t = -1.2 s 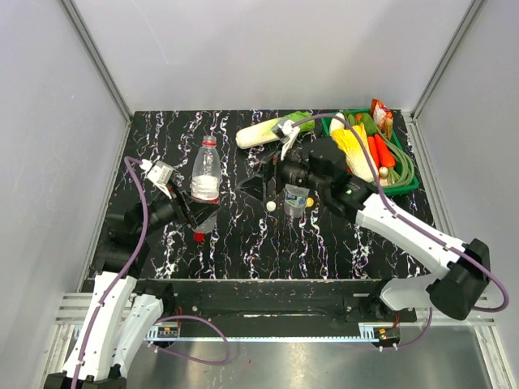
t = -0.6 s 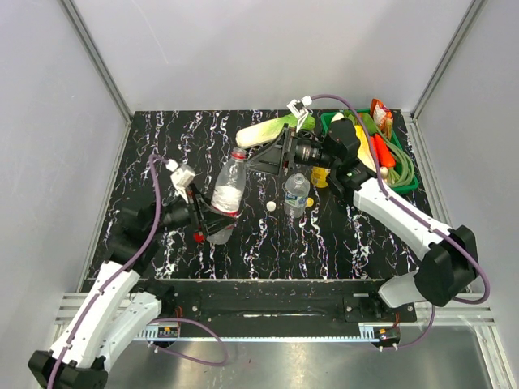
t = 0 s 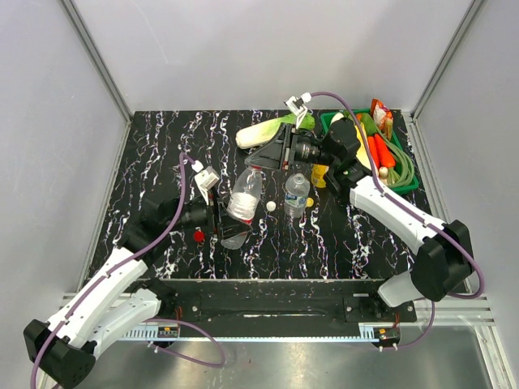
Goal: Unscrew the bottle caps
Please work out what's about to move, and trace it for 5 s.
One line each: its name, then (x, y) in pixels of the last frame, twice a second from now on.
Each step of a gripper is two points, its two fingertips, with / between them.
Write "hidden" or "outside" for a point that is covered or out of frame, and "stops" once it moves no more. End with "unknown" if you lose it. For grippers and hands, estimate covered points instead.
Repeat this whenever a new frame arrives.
clear bottle with red label: (242, 207) (243, 209) (250, 214) (255, 215) (252, 218) (245, 211) (244, 197) (242, 192) (250, 200) (257, 222) (257, 220)
robot's left gripper: (245, 216)/(251, 225) (244, 214)/(252, 225) (239, 208)/(252, 221) (235, 206)/(248, 220) (215, 202)/(235, 212) (203, 201)/(227, 208) (203, 203)/(227, 210) stops
robot's right gripper: (245, 161)/(245, 159) (245, 162)/(246, 160) (250, 169)/(251, 166) (253, 171)/(256, 168) (246, 178)/(251, 175) (235, 175)/(240, 171) (237, 168)/(243, 162) (233, 172)/(240, 166) (227, 180)/(249, 162) (224, 173)/(249, 155) (226, 176)/(250, 158)

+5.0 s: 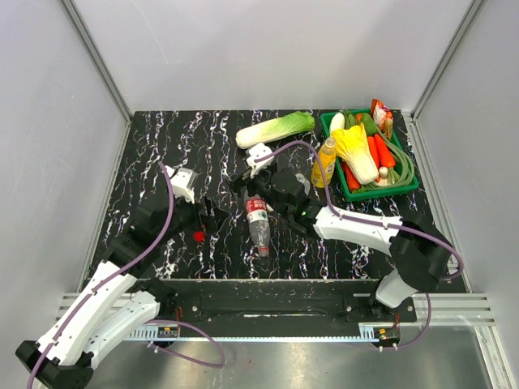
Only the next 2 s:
clear bottle with red label: (257, 220) (250, 220) (245, 219) (252, 218) (254, 217)
robot's left gripper: (204, 205)/(228, 212) (208, 205)/(232, 211) (206, 193)/(231, 195) (185, 175)/(213, 173) (172, 162)/(201, 161)
robot's right gripper: (226, 176)/(250, 158) (233, 166)/(257, 151) (291, 130)/(318, 126) (343, 119)/(373, 123) (355, 132)/(386, 138)

